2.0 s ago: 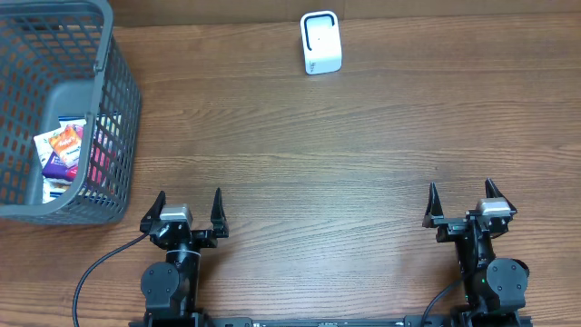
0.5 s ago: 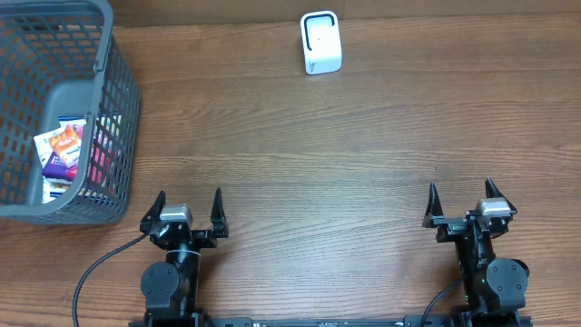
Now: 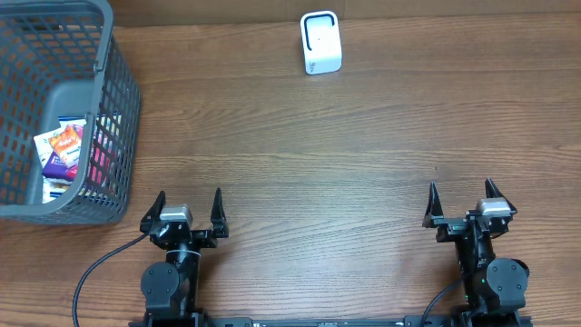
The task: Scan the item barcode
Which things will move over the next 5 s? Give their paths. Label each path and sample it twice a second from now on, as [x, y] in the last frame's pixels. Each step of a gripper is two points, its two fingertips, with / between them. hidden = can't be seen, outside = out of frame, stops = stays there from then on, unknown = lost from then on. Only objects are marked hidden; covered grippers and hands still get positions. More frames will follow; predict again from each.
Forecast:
robot's left gripper: [165, 193]/[213, 190] [165, 193]/[213, 190] [165, 192]/[213, 189] [203, 181]/[242, 196] [189, 173]/[236, 194] [204, 152]/[252, 179] [163, 117]/[218, 124] [17, 106]/[71, 68] outside/[28, 74] [23, 148]/[63, 112] [57, 165]/[92, 136]

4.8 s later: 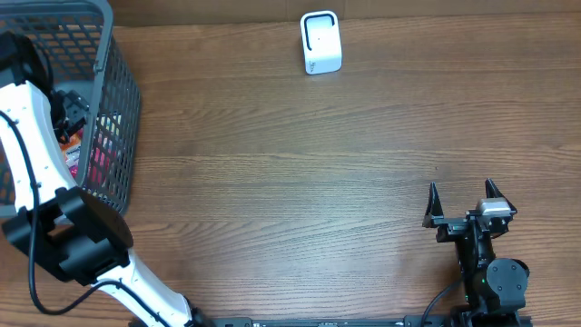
small orange tissue packet: [66, 146] [66, 148] [53, 138] [141, 70] [290, 78] [369, 140] [367, 159] stops
robot's left gripper: [48, 158]/[85, 128] [63, 165]/[80, 151] [52, 141]/[53, 139] [70, 38]/[71, 36] [296, 86]/[298, 86] [370, 141]/[374, 141] [333, 129]/[364, 126] [217, 52]/[261, 36] [10, 111]/[41, 65] [5, 172]/[25, 123] [29, 191]/[51, 147]

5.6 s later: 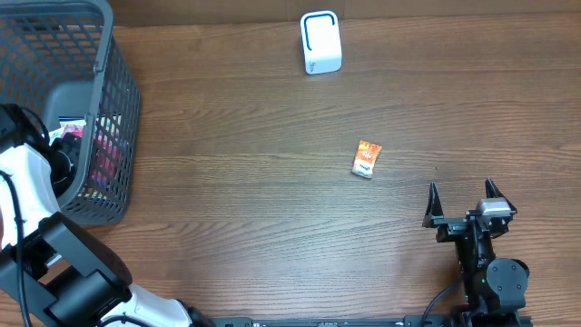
pink and purple pack: [77, 154] [78, 152] [73, 142] [63, 131] [62, 132] [61, 132] [63, 126] [72, 96] [82, 65] [187, 69] [297, 127]
robot's left gripper: [70, 195]/[90, 158] [91, 173]/[92, 171] [68, 156]/[68, 154] [64, 154]/[64, 153] [59, 156]/[62, 152] [59, 154]/[60, 153] [58, 154]/[59, 152] [41, 132]/[41, 131] [28, 84]/[28, 83] [193, 80]/[193, 79] [286, 136]/[287, 136]

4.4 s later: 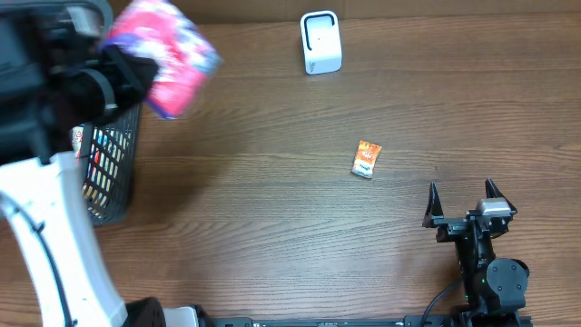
pink and purple pack: [162, 57] [290, 118] [324, 163] [323, 168] stops
robot's left gripper: [159, 74]/[160, 73] [276, 125]/[277, 125] [307, 163]/[315, 162] [302, 142]/[330, 139] [192, 58]/[236, 42] outside/[20, 77] outside/[32, 117] [35, 176]/[71, 140] [54, 190]/[87, 157] [71, 203]/[103, 172] [91, 186]/[93, 184]

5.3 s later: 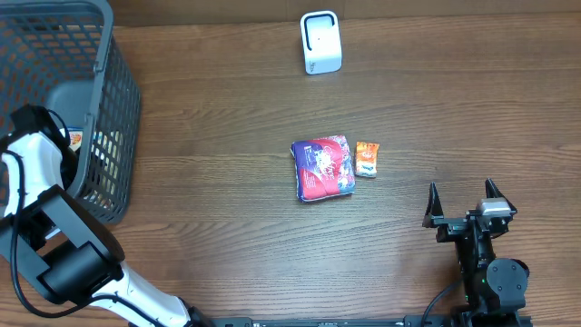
pale yellow printed pouch: [85, 158] [72, 134] [79, 150] [88, 169] [88, 169] [86, 169] [84, 158] [75, 103] [33, 56] [193, 82] [209, 136]
robot's left gripper: [95, 189]/[95, 189] [39, 121]/[39, 121] outside/[2, 87] [19, 151]/[53, 110] [62, 191]/[95, 159] [81, 198]/[107, 175] [95, 184]/[95, 184] [79, 113]/[79, 113] [27, 58]/[27, 58] [170, 81]/[170, 80] [261, 136]/[261, 136]

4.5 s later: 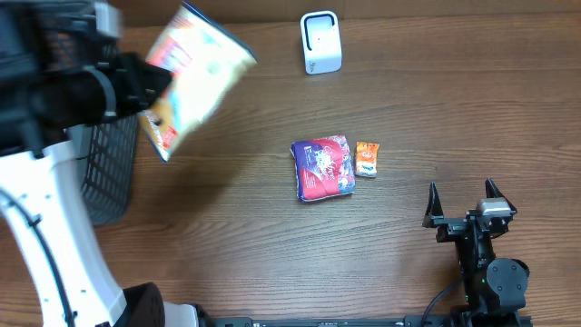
small orange tissue packet: [367, 159] [367, 159] [367, 159] [367, 159] [367, 159] [367, 159] [367, 159] [368, 159] [377, 159] [395, 160] [422, 166]
pink and purple pack: [323, 168] [323, 168] [323, 168] [323, 168] [323, 168] [323, 168] [323, 168] [326, 168] [340, 169] [357, 173] [381, 180]
pale yellow printed pouch: [193, 82] [209, 136] [225, 191] [236, 192] [245, 181] [246, 185] [245, 187] [251, 180] [280, 152] [310, 159] [336, 167]
robot's left gripper: [170, 81]/[170, 80] [261, 136]/[261, 136] [224, 172]/[224, 172] [200, 180]/[200, 180] [257, 163]/[257, 163] [268, 167]/[268, 167] [214, 182]/[250, 161] [230, 194]/[256, 163] [269, 167]/[274, 163] [306, 170]/[312, 168] [309, 159]/[325, 153]

